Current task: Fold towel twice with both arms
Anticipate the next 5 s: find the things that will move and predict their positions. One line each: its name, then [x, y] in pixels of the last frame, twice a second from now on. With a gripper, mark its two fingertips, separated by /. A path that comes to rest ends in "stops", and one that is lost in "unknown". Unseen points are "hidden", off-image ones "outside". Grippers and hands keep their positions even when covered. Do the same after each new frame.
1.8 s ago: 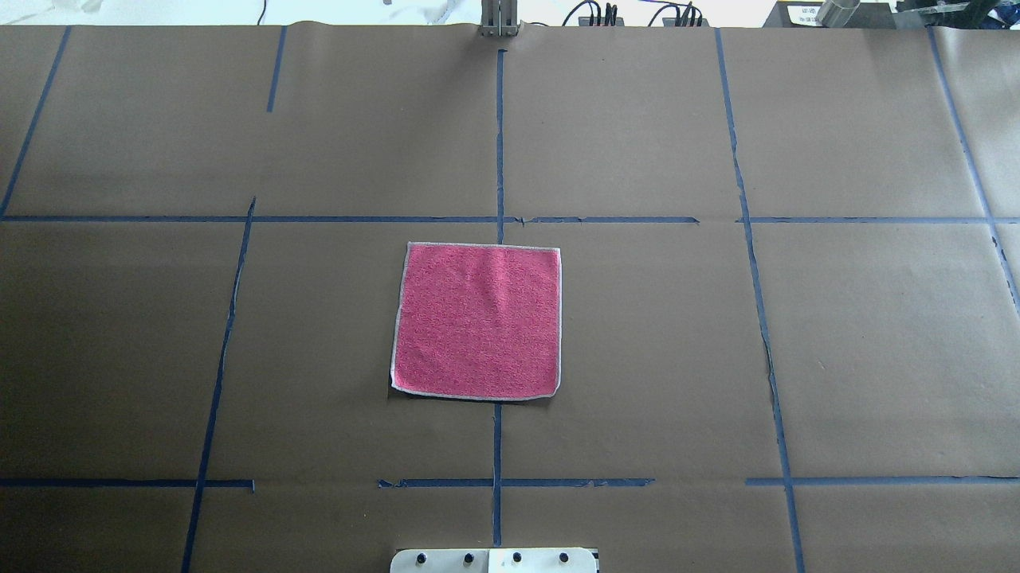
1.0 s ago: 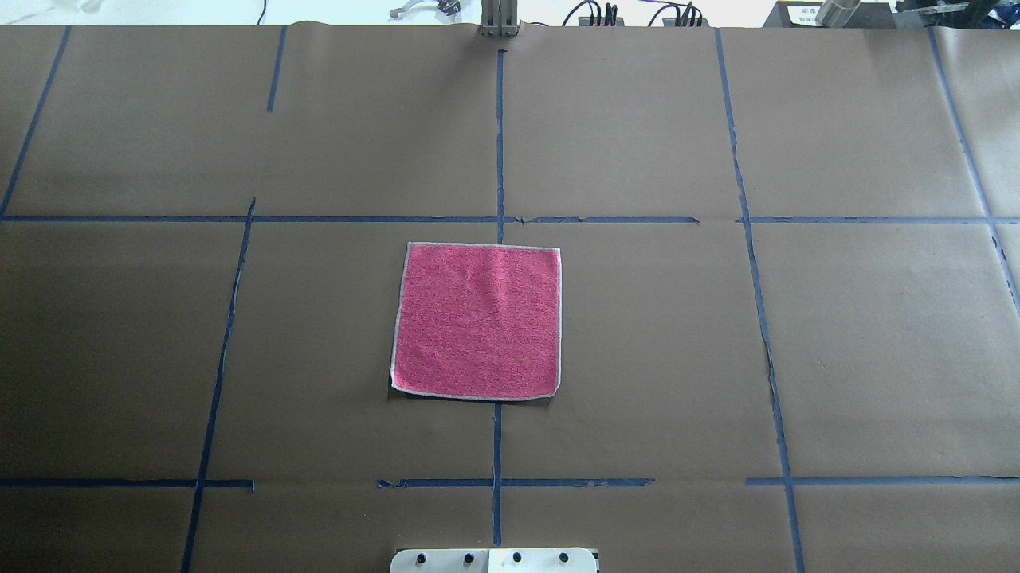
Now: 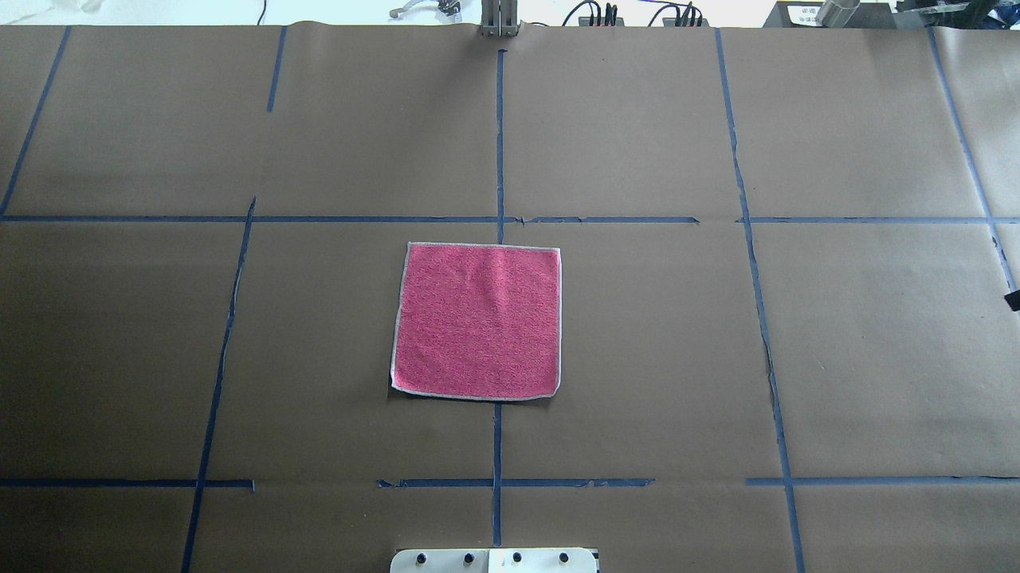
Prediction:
robot's left gripper: outside outside outside outside outside outside outside outside outside [14, 278]/[72, 261] [187, 317]/[245, 289]
robot's right gripper: [1008, 304]/outside [884, 299]/[936, 295] [718, 306]/[775, 314] [584, 357]/[645, 374] [542, 384]/[599, 407] [535, 384]/[589, 407] [541, 389]/[575, 404] [554, 398]/[556, 399] [554, 394]/[554, 394] [561, 393]/[561, 393] [566, 394]/[566, 394]

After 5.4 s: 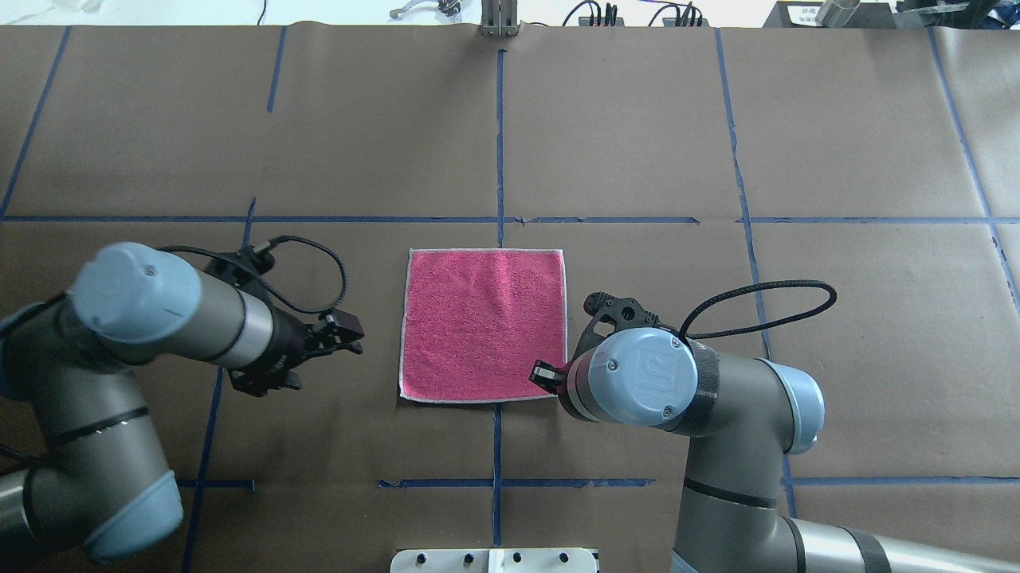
pink and grey towel: [484, 325] [484, 325] [484, 325] [484, 325] [491, 331] [498, 338] [500, 332] [500, 318] [500, 312] stops
robot's left gripper: [297, 379]/[354, 347] [367, 414]/[420, 382] [380, 407]/[419, 383] [390, 402]/[411, 389] [407, 394]/[407, 394] [418, 393]/[418, 392] [420, 382]/[421, 381] [416, 335]/[417, 335] [422, 300]/[422, 300] [418, 291]/[419, 290] [408, 289]/[434, 267]
robot's right gripper: [565, 394]/[565, 394] [565, 394]/[565, 394] [565, 394]/[565, 394] [564, 395]/[564, 395] [564, 393]/[564, 393] [574, 398]/[574, 398] [585, 402]/[585, 402] [587, 338]/[587, 338] [577, 288]/[577, 288] [579, 276]/[579, 276] [568, 263]/[586, 274]

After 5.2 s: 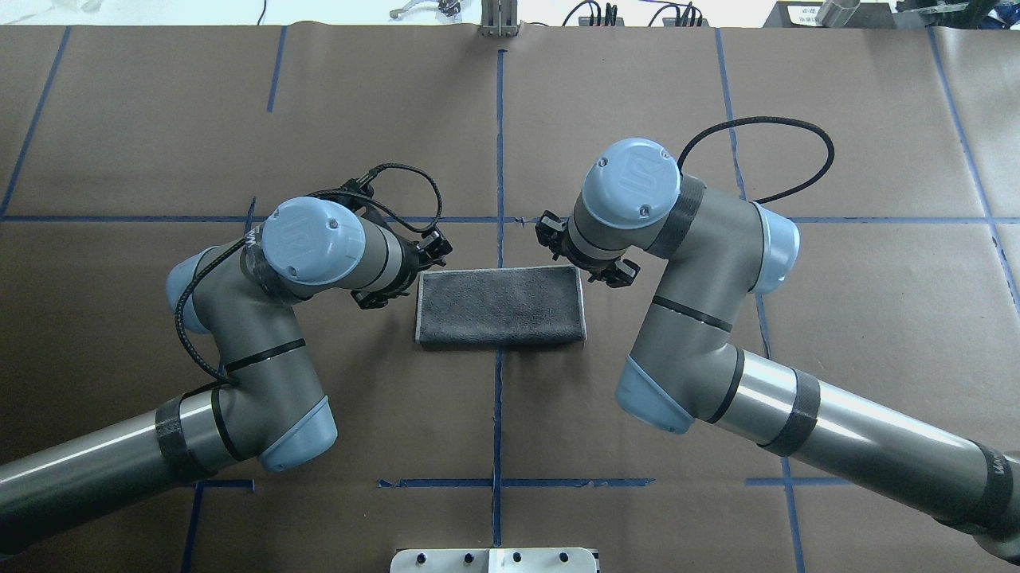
pink and grey towel: [500, 306] [500, 306] [500, 306] [500, 306] [500, 306] [500, 306] [502, 307] [508, 307] [532, 304] [543, 298] [547, 295]
robot's left gripper: [407, 291]/[440, 264] [409, 311]/[441, 281] [409, 338]/[440, 307] [403, 350]/[434, 319] [403, 356]/[432, 325] [407, 358]/[433, 330] [426, 345]/[427, 345] [434, 341]/[434, 341] [477, 324]/[477, 323] [542, 297]/[543, 297] [581, 290]/[585, 286]
robot's right gripper: [560, 257]/[589, 275] [563, 256]/[606, 282] [567, 255]/[610, 281] [565, 256]/[609, 282] [564, 255]/[609, 282] [564, 256]/[609, 283] [564, 259]/[609, 285] [572, 253]/[618, 281] [643, 232]/[700, 264] [688, 219]/[747, 249] [694, 217]/[754, 247]

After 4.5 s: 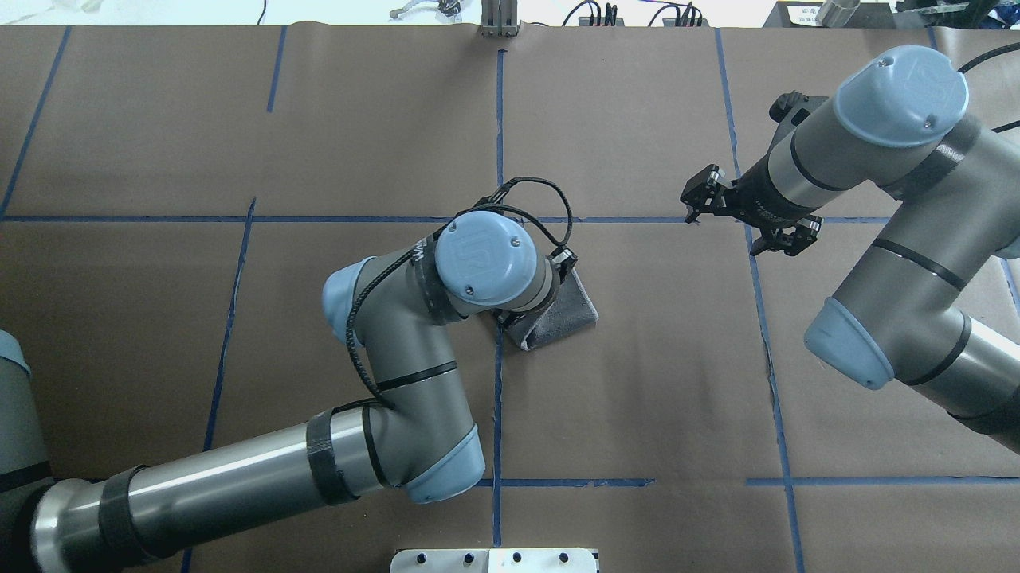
robot's left gripper: [546, 296]/[546, 296] [582, 292]/[588, 286] [575, 310]/[615, 276] [496, 303]/[551, 272] [357, 277]/[415, 269] [168, 249]/[224, 260] outside/[14, 258] outside outside outside outside
robot's right gripper: [689, 219]/[748, 249] [694, 217]/[754, 247] [701, 220]/[761, 249] [746, 211]/[809, 234] [823, 189]/[891, 199] [929, 191]/[995, 189] outside outside outside outside outside

